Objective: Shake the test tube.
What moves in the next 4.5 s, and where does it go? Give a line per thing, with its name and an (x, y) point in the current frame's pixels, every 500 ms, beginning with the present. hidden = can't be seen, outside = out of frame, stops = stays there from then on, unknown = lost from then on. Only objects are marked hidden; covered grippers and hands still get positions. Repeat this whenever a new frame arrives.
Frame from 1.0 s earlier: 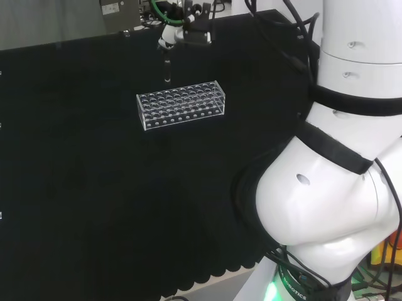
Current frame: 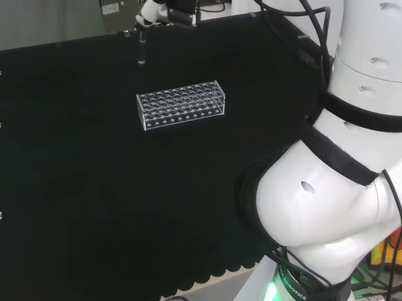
clear test tube: (142, 46) (174, 44) (205, 42) (236, 40) (227, 37) (180, 42) (128, 51) (134, 54) (175, 50) (216, 46)
robot's hand: (144, 20) (141, 20) (190, 17) (236, 20) (227, 17) (183, 20) (114, 26) (135, 33) (194, 33) (237, 24)

